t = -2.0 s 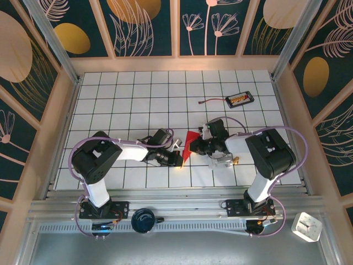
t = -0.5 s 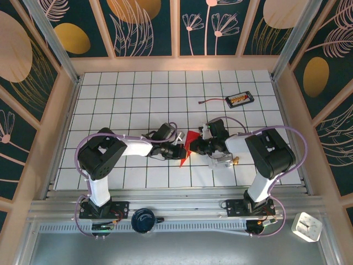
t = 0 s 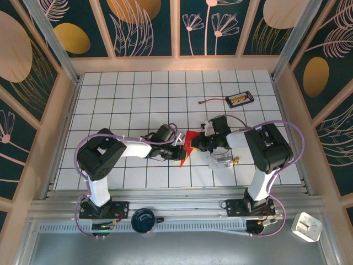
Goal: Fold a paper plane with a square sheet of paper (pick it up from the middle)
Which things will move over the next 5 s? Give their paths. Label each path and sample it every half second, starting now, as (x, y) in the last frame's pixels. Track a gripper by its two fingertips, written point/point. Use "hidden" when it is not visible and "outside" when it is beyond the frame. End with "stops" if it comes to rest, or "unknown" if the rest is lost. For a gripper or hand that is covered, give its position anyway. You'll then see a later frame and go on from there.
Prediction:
robot's left gripper: (185, 158)/(185, 158) (185, 158)/(185, 158) (185, 158)/(185, 158) (185, 157)/(185, 157) (185, 157)/(185, 157) (184, 158)/(184, 158) (184, 158)/(184, 158) (184, 157)/(184, 157) (182, 149)/(186, 149) (171, 144)/(176, 142) (169, 146)/(174, 145)
robot's right gripper: (190, 146)/(191, 146) (193, 142)/(194, 142) (199, 133)/(200, 134) (202, 128)/(203, 129) (190, 146)/(191, 146) (195, 140)/(196, 141) (201, 133)/(202, 134) (209, 126)/(210, 127) (196, 138)/(198, 138) (188, 142)/(199, 145) (186, 142)/(199, 146)

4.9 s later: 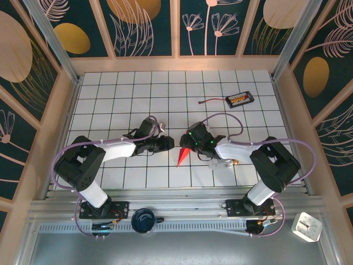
red paper plane: (186, 146) (187, 146) (192, 149) (193, 148) (193, 147) (193, 146) (194, 147) (195, 147) (190, 144) (184, 141) (182, 141)
robot's left gripper: (168, 146)/(174, 145) (169, 146)/(174, 145) (174, 148)/(180, 146) (185, 142)/(192, 141) (185, 141)/(191, 139) (183, 142)/(189, 140) (179, 142)/(186, 139) (185, 141)/(190, 140) (185, 141)/(185, 141) (174, 140)/(174, 140) (172, 139)/(172, 139)
robot's right gripper: (184, 142)/(198, 146) (192, 144)/(200, 147) (200, 149)/(201, 150) (198, 147)/(199, 148) (198, 147)/(200, 148) (199, 147)/(200, 148) (200, 148)/(201, 148) (200, 148)/(201, 148) (199, 145)/(200, 146) (189, 138)/(189, 139) (191, 137)/(192, 138)

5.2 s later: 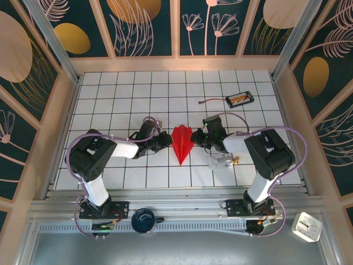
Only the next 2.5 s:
robot's left gripper: (172, 140)/(172, 140) (171, 142)/(174, 140) (157, 125)/(165, 122) (100, 115)/(120, 108) (91, 125)/(110, 119) (93, 123)/(113, 119)
robot's right gripper: (191, 139)/(192, 139) (191, 138)/(194, 139) (204, 122)/(211, 125) (246, 113)/(264, 121) (249, 119)/(267, 127) (242, 119)/(261, 124)

